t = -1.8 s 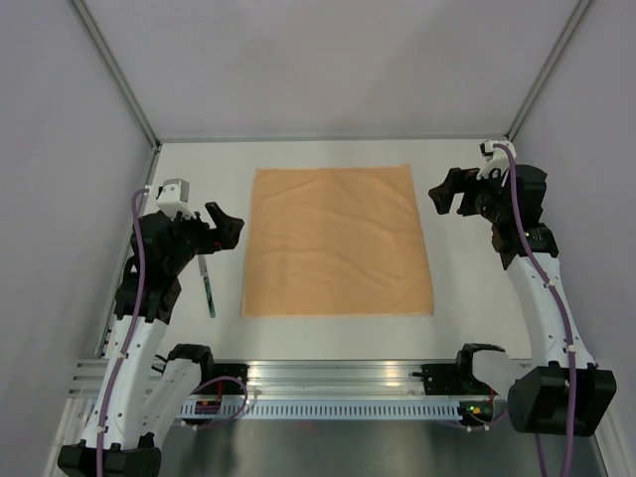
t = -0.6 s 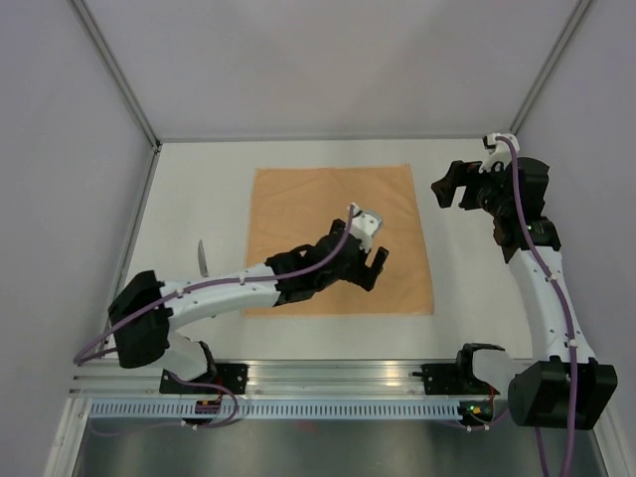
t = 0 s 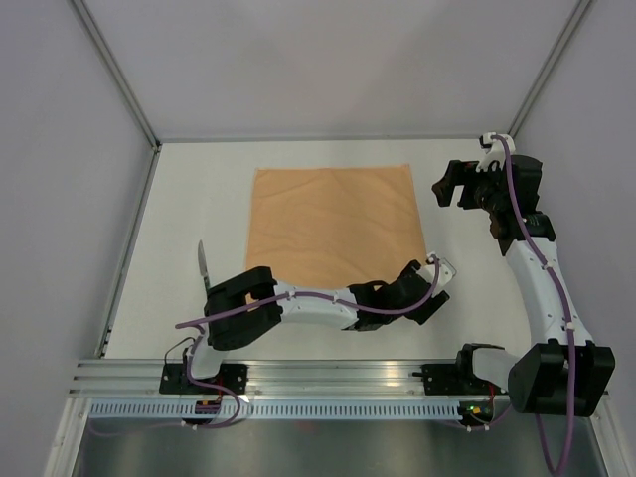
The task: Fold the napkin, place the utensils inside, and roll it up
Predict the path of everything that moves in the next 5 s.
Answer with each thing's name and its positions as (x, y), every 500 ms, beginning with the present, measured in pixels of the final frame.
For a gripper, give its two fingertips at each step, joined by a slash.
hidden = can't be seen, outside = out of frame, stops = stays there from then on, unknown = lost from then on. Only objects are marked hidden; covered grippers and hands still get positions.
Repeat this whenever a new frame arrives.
peach cloth napkin: (337, 242) (337, 242) (340, 245) (342, 248) (345, 250) (341, 247) (331, 241) (323, 235) (319, 231) (315, 228) (314, 226)
robot's left gripper: (419, 285)/(435, 303) (426, 301)/(436, 314) (430, 310)/(436, 317) (433, 315)/(433, 315) (438, 303)/(438, 303) (415, 272)/(415, 272) (370, 230)/(370, 230) (333, 207)/(333, 207) (310, 197)/(310, 197) (301, 178)/(301, 178) (291, 177)/(291, 177)

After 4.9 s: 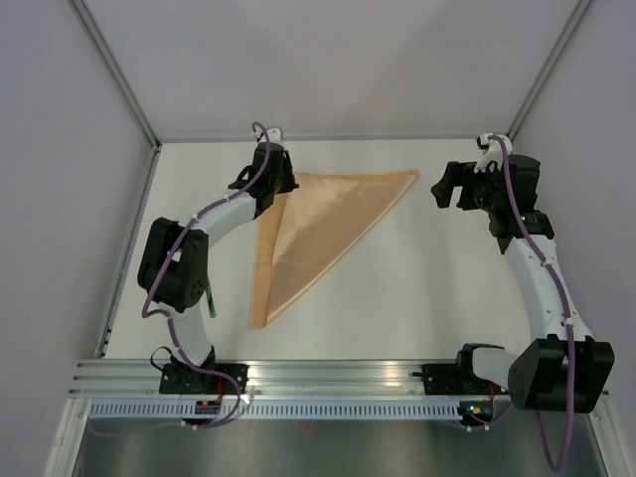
robot's left gripper: (293, 178)/(293, 178) (286, 176)/(286, 176) (281, 173)/(281, 173) (280, 169)/(280, 169) (279, 166)/(279, 166) (277, 166)/(277, 166) (275, 167)/(275, 167) (275, 167)/(275, 167) (276, 165)/(276, 165) (273, 168)/(277, 167) (255, 177)/(277, 172)

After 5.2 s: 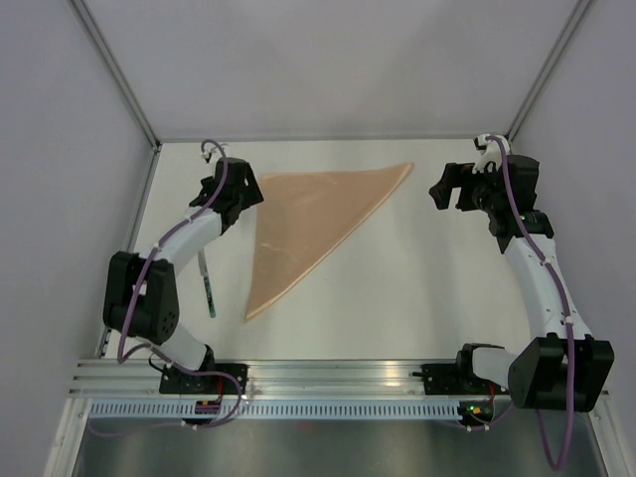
knife with green handle: (207, 278) (207, 278) (207, 278) (207, 278) (207, 278) (207, 278) (207, 278) (210, 276) (215, 271) (217, 260) (217, 256)
robot's left gripper: (229, 202)/(253, 193) (200, 242)/(225, 228) (199, 269)/(223, 254) (205, 278)/(228, 265) (207, 275)/(229, 263) (202, 276)/(224, 264) (202, 282)/(222, 271) (205, 281)/(219, 274) (213, 273)/(217, 270) (215, 258)/(219, 256) (215, 263)/(224, 259)

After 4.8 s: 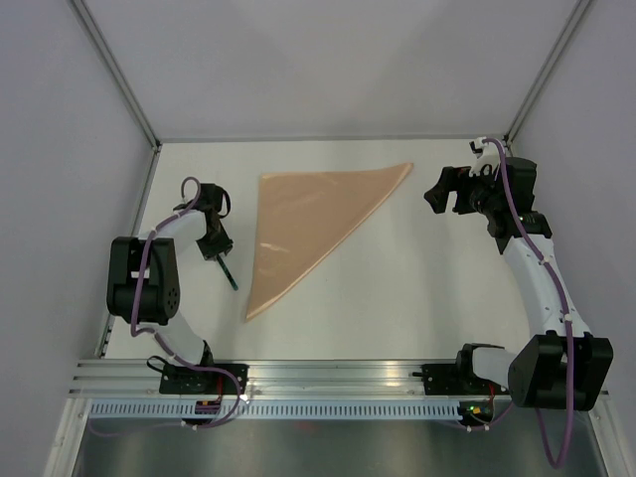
knife with green handle: (217, 256) (217, 256) (217, 254) (219, 238) (268, 209) (323, 221) (334, 231) (337, 236) stops
robot's left gripper: (215, 259)/(224, 255) (216, 267)/(225, 263) (220, 265)/(221, 265) (215, 245)/(217, 244) (269, 216)/(270, 216) (321, 229)/(322, 229) (331, 237)/(332, 237) (333, 240)/(334, 241) stops

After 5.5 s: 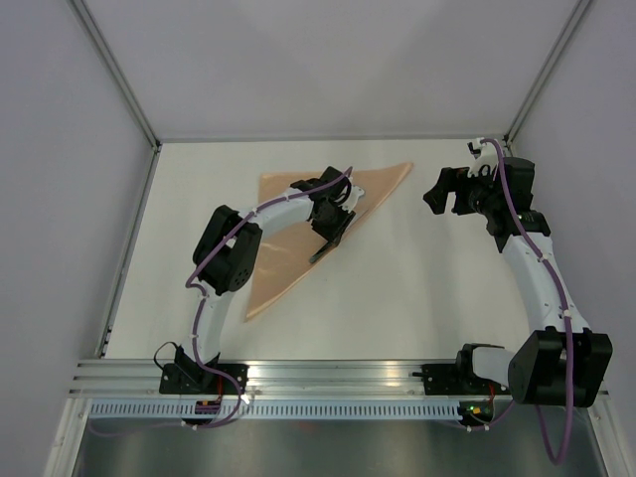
peach cloth napkin: (308, 222) (308, 222) (308, 222) (308, 222) (308, 222) (308, 222) (305, 224) (303, 225) (298, 228) (294, 232) (292, 234)
robot's left gripper: (331, 240)/(337, 244) (332, 231)/(344, 239) (331, 203)/(347, 212) (319, 201)/(337, 208) (314, 197)/(333, 204) (314, 196)/(333, 203) (315, 195)/(333, 202) (312, 190)/(332, 196) (286, 169)/(310, 170) (276, 176)/(300, 176) (275, 177)/(299, 177)
robot's right gripper: (426, 195)/(455, 191) (426, 196)/(455, 191) (413, 181)/(436, 186) (405, 173)/(423, 184) (406, 163)/(419, 173) (403, 165)/(409, 170) (404, 170)/(404, 170) (392, 154)/(392, 154) (362, 164)/(362, 164) (318, 213)/(318, 213) (307, 236)/(307, 236)

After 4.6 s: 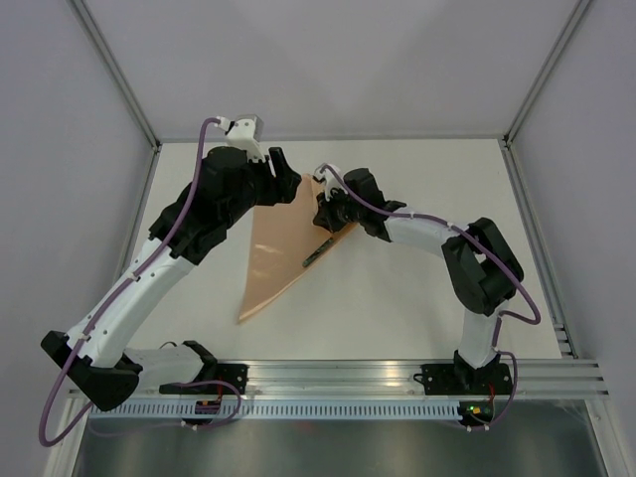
robot's left gripper: (275, 176)/(299, 176) (275, 177)/(299, 178) (276, 178)/(301, 179) (278, 179)/(302, 179) (265, 163)/(292, 161) (234, 162)/(264, 158) (230, 164)/(261, 161) (231, 166)/(261, 162) stops
robot's right gripper: (315, 220)/(315, 220) (306, 240)/(306, 240) (306, 253)/(310, 247) (301, 260)/(307, 250) (283, 275)/(289, 261) (257, 321)/(257, 298) (254, 332)/(252, 309) (249, 331)/(247, 309) (243, 327)/(241, 308) (243, 318)/(243, 314) (239, 301)/(239, 301)

